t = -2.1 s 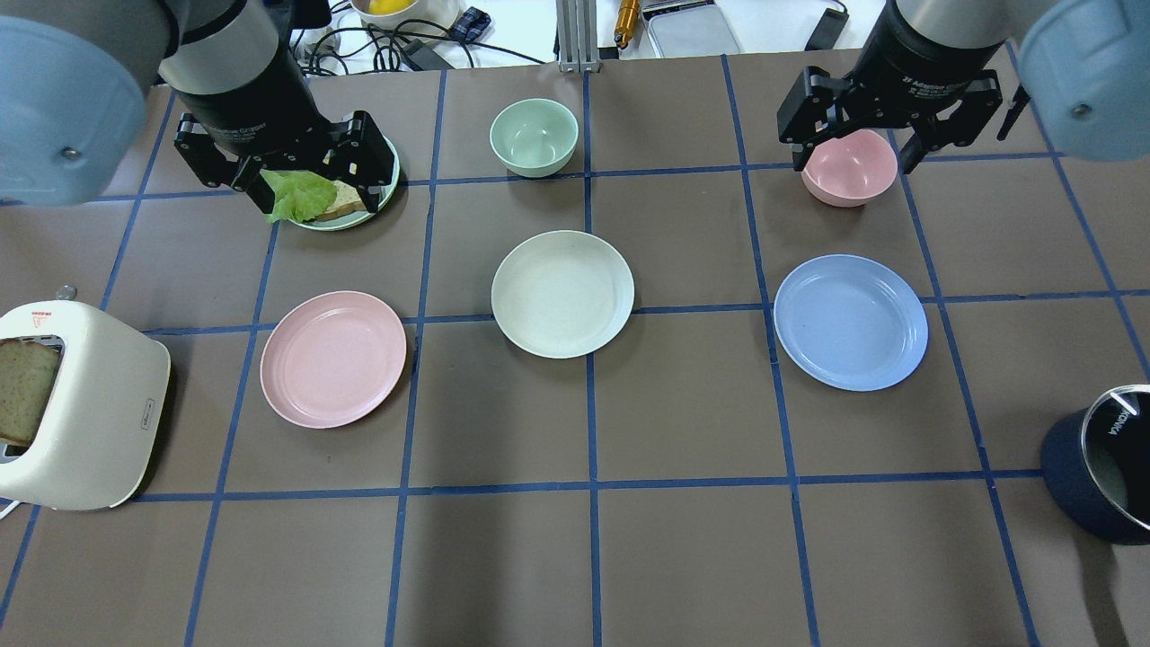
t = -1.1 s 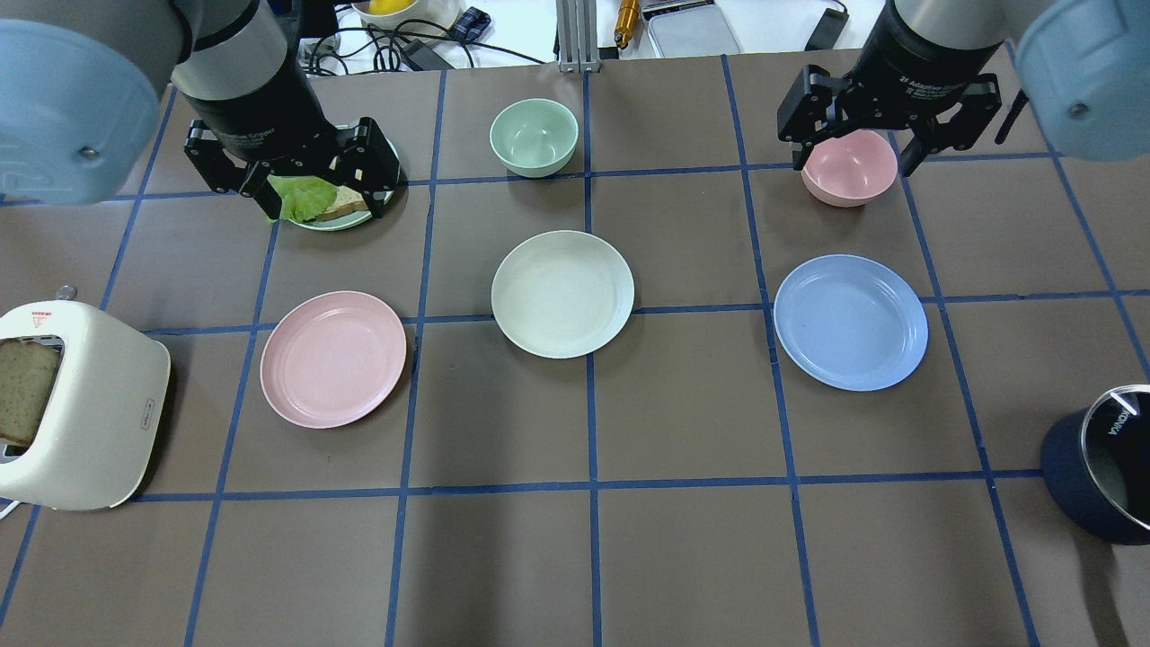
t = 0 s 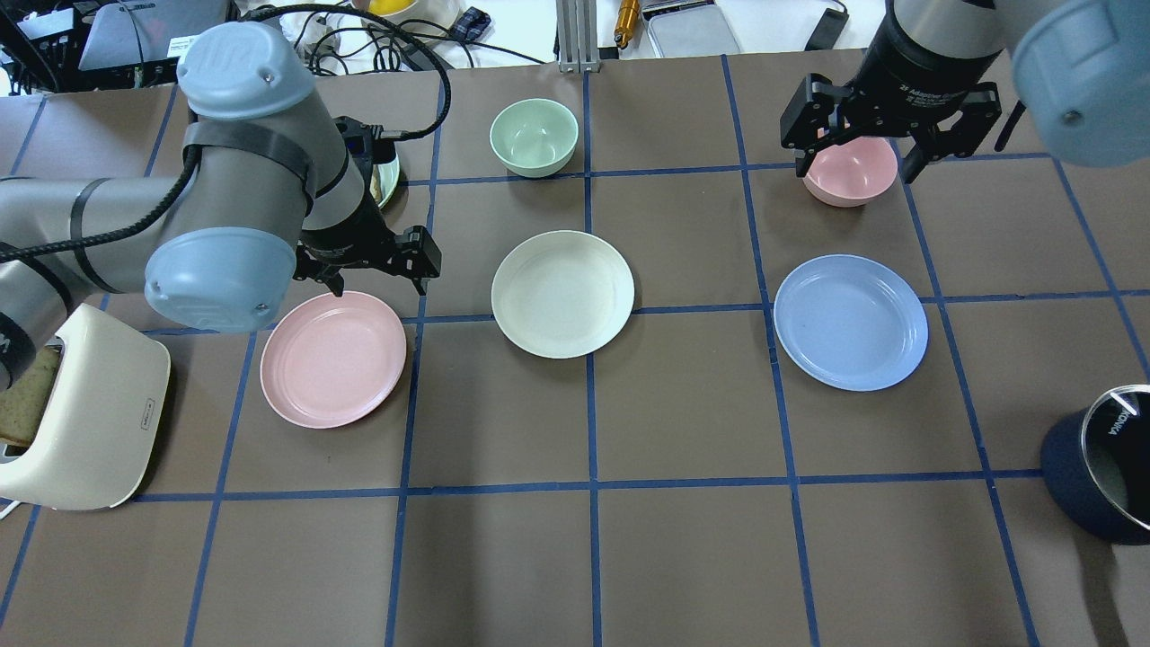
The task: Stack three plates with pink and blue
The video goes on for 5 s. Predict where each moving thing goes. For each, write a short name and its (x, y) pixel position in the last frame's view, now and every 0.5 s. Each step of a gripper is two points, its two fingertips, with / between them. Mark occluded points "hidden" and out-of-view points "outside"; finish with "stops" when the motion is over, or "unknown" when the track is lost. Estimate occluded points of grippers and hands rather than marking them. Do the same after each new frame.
pink plate: (334, 359) (334, 359) (334, 359) (334, 359) (334, 359) (334, 359) (333, 359) (329, 358) (324, 354) (316, 347) (322, 326)
robot's left gripper: (345, 289)/(421, 287) (341, 309)/(413, 305) (346, 327)/(414, 321) (355, 337)/(419, 331) (368, 350)/(421, 344) (376, 360)/(418, 355) (386, 360)/(415, 357) (398, 356)/(408, 355) (394, 347)/(400, 346) (381, 337)/(386, 337) (390, 318)/(393, 318)
robot's right gripper: (803, 168)/(899, 175) (803, 169)/(899, 176) (803, 169)/(899, 176) (802, 173)/(898, 180) (801, 177)/(897, 184) (802, 177)/(897, 184) (808, 177)/(903, 185) (816, 175)/(912, 184) (817, 187)/(912, 195) (853, 207)/(943, 218) (901, 224)/(986, 231)

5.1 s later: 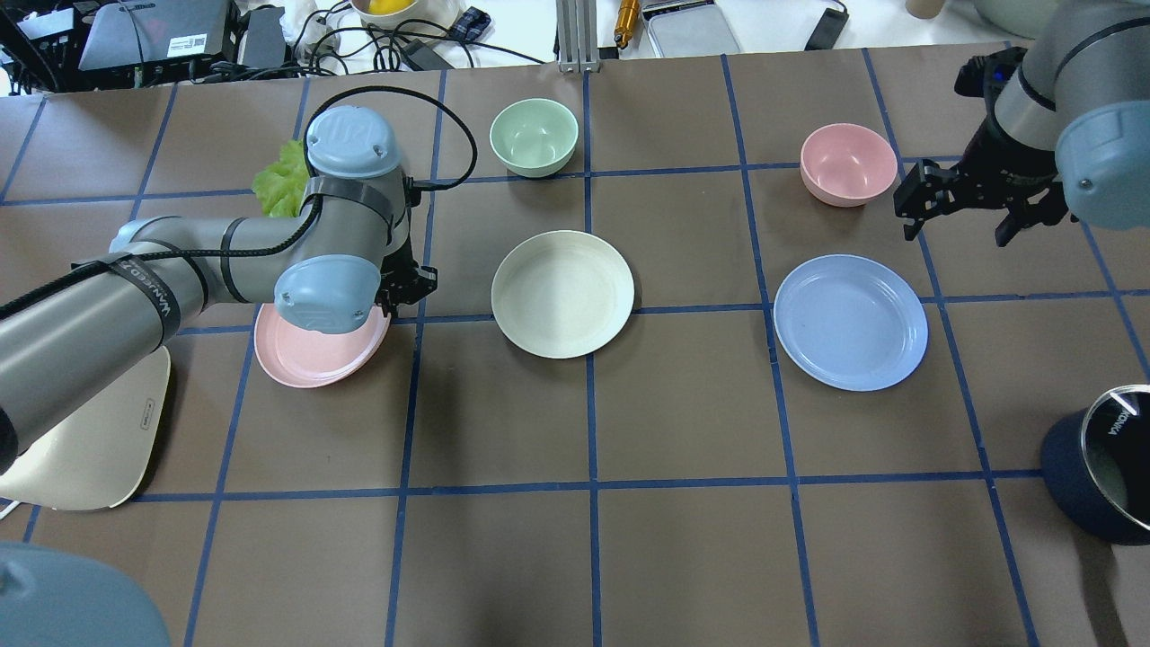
pink plate: (323, 322) (351, 296) (379, 269) (419, 252) (454, 244) (487, 255) (526, 250) (536, 256) (541, 262) (545, 268) (550, 272)
blue plate: (850, 322) (850, 322) (850, 322) (850, 322) (850, 321) (848, 314) (848, 313) (858, 292) (864, 277) (865, 269) (866, 266)
robot's left gripper: (390, 313)/(393, 314) (399, 274)/(402, 274) (445, 254)/(448, 254) (489, 236)/(493, 236) (527, 228)/(530, 228) (565, 238)/(568, 237) (596, 235)/(599, 235) (603, 249)/(606, 249) (612, 254)/(615, 254) (613, 262)/(616, 262) (617, 266)/(620, 266)
robot's right gripper: (909, 233)/(994, 239) (916, 269)/(990, 273) (919, 277)/(985, 279) (903, 298)/(960, 301) (901, 310)/(932, 311) (912, 312)/(917, 312) (917, 308)/(920, 308) (927, 287)/(930, 287) (941, 261)/(945, 261) (941, 256)/(944, 256) (941, 251)/(944, 252)

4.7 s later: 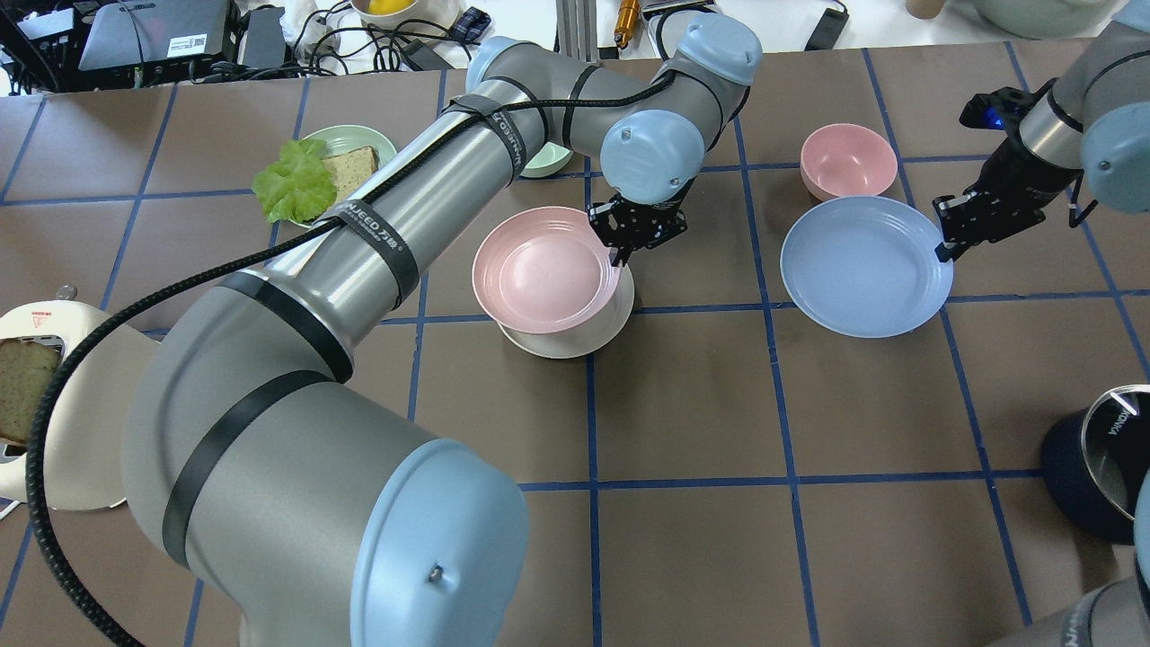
pink plate: (546, 270) (553, 274) (559, 278) (561, 281) (561, 284) stops
blue plate: (866, 266) (865, 266) (865, 266) (864, 266) (864, 266) (864, 266) (857, 263) (827, 259) (750, 256) (685, 255) (627, 254)
robot's left gripper: (614, 263)/(617, 263) (620, 265)/(624, 266) (624, 269)/(627, 269) (625, 272)/(628, 272) (623, 275)/(626, 275) (624, 276)/(627, 276) (608, 277)/(642, 278) (587, 232)/(651, 234) (536, 173)/(609, 175) (494, 147)/(575, 151) (463, 150)/(550, 154)
robot's right gripper: (941, 253)/(944, 253) (941, 252)/(944, 252) (939, 254)/(942, 255) (939, 255)/(942, 255) (938, 255)/(941, 255) (938, 256)/(941, 256) (936, 254)/(939, 254) (906, 247)/(909, 247) (831, 246)/(834, 246) (747, 243)/(750, 244) (674, 246)/(678, 246)

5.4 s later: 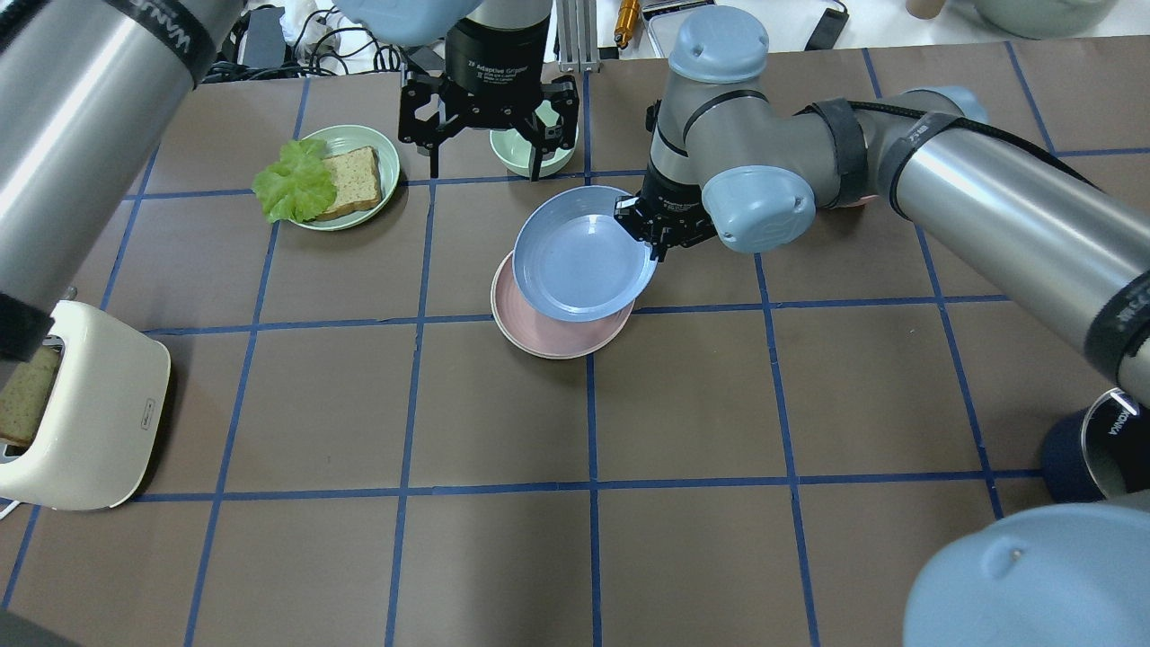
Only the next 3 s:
blue plate: (584, 253) (577, 266) (570, 278) (564, 288) stops
robot's left gripper: (439, 172)/(529, 174) (397, 203)/(487, 204) (373, 220)/(464, 220) (358, 241)/(448, 239) (337, 245)/(429, 243) (329, 242)/(424, 238) (333, 230)/(426, 230)
robot's right gripper: (656, 253)/(659, 254) (643, 265)/(646, 265) (632, 242)/(660, 245) (674, 162)/(745, 166) (753, 155)/(837, 149) (779, 169)/(868, 165) (778, 166)/(868, 164)

